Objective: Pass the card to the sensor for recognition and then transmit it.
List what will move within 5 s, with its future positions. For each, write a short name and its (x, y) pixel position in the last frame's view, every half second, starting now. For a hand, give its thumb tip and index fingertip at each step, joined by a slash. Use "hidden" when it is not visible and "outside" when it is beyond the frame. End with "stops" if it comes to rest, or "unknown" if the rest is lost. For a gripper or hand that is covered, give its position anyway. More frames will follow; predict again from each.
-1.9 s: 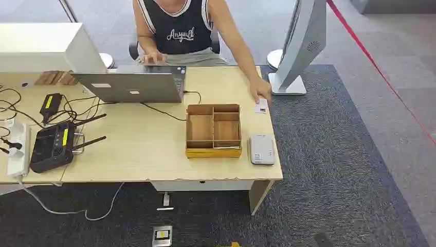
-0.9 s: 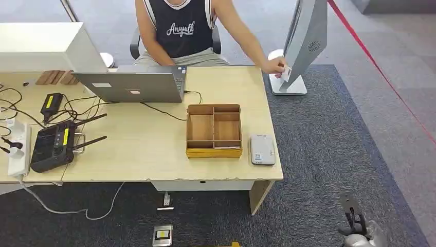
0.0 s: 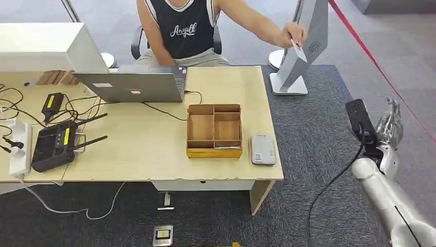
white ID card: (298, 50) (292, 44) (277, 59) (272, 67) (270, 68) (273, 72) (288, 95) (291, 112) (285, 127) (275, 140) (273, 139)
silver robot hand: (358, 127)/(390, 100) (308, 81)/(330, 35) (281, 76)/(298, 32) (270, 75)/(277, 38) (267, 73)/(271, 57) (269, 77)/(270, 69) (283, 99)/(285, 91) (286, 117)/(289, 109) (280, 132)/(283, 124) (271, 144)/(274, 136) (268, 143)/(271, 136)
human hand on the left: (175, 68)/(170, 72) (175, 68)/(170, 72) (174, 67)/(170, 72) (174, 67)/(170, 72) (174, 67)/(170, 72) (176, 66)/(172, 72) (184, 63)/(179, 69) (170, 60)/(164, 68) (164, 58)/(156, 67) stops
human hand on the right: (292, 44)/(299, 42) (284, 39)/(292, 36) (268, 55)/(275, 54) (262, 63)/(269, 62) (255, 66)/(263, 65) (247, 91)/(257, 92) (247, 101)/(261, 102) (247, 101)/(262, 105) stops

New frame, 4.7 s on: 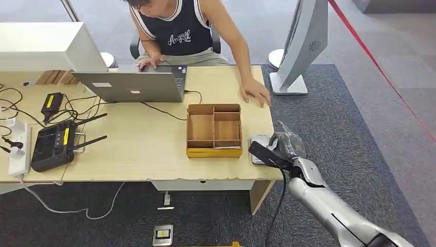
white ID card: (272, 144) (273, 136) (273, 128) (270, 112) (266, 94) (261, 81) (255, 74) (252, 74) (248, 74) hidden (236, 88)
silver robot hand: (268, 148)/(271, 141) (268, 140)/(271, 132) (268, 132)/(271, 124) (266, 116)/(268, 108) (262, 98)/(265, 90) (258, 85)/(261, 77) (252, 78)/(256, 70) (249, 82)/(251, 64) (240, 89)/(249, 56) (228, 105)/(242, 75) (232, 134)/(237, 93)
human hand on the right: (247, 102)/(262, 106) (247, 102)/(262, 106) (247, 102)/(262, 106) (247, 98)/(262, 102) (247, 93)/(261, 97) (248, 85)/(260, 87) (250, 73)/(258, 70) (249, 71)/(256, 67) (243, 73)/(250, 70) (237, 80)/(244, 80) (239, 83)/(245, 81)

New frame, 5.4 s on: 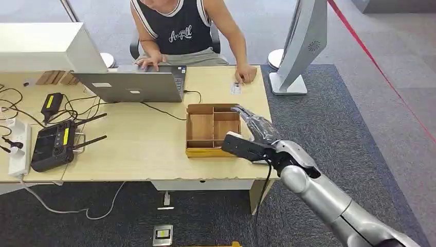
silver robot hand: (232, 148)/(232, 108) (229, 161)/(224, 123) (228, 171)/(218, 133) (228, 169)/(220, 128) (228, 169)/(221, 130) (228, 156)/(230, 115) (225, 148)/(232, 113) (224, 144)/(232, 112) (224, 144)/(230, 110) (224, 143)/(228, 107) (226, 142)/(227, 101)
human hand on the left: (165, 59)/(157, 69) (173, 55)/(167, 62) (180, 54)/(175, 59) (183, 66)/(177, 70) stops

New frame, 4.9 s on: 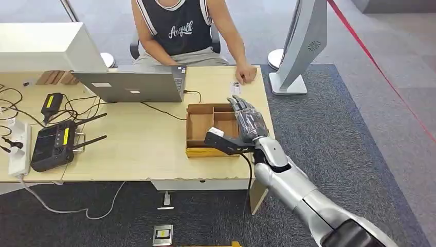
silver robot hand: (227, 141)/(228, 99) (222, 150)/(221, 110) (221, 151)/(218, 111) (222, 154)/(218, 112) (221, 161)/(217, 121) (219, 167)/(215, 129) (219, 169)/(214, 132) (222, 166)/(218, 129) (225, 160)/(223, 123) (227, 161)/(225, 126) (228, 161)/(225, 127)

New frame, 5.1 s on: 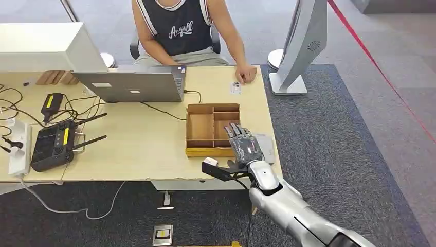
silver robot hand: (228, 161)/(225, 127) (224, 161)/(221, 127) (221, 160)/(218, 126) (219, 161)/(217, 126) (221, 164)/(219, 129) (221, 147)/(223, 139) (220, 147)/(221, 139) (219, 135)/(219, 126) (231, 98)/(228, 91) (222, 78)/(219, 69) (216, 83)/(213, 74)
human hand on the right: (242, 83)/(247, 81) (242, 83)/(247, 81) (242, 83)/(247, 81) (242, 83)/(247, 81) (242, 83)/(247, 81) (242, 83)/(247, 81) (242, 83)/(247, 81) (242, 84)/(247, 81) (232, 58)/(240, 63) (214, 61)/(219, 64) (211, 76)/(214, 86)

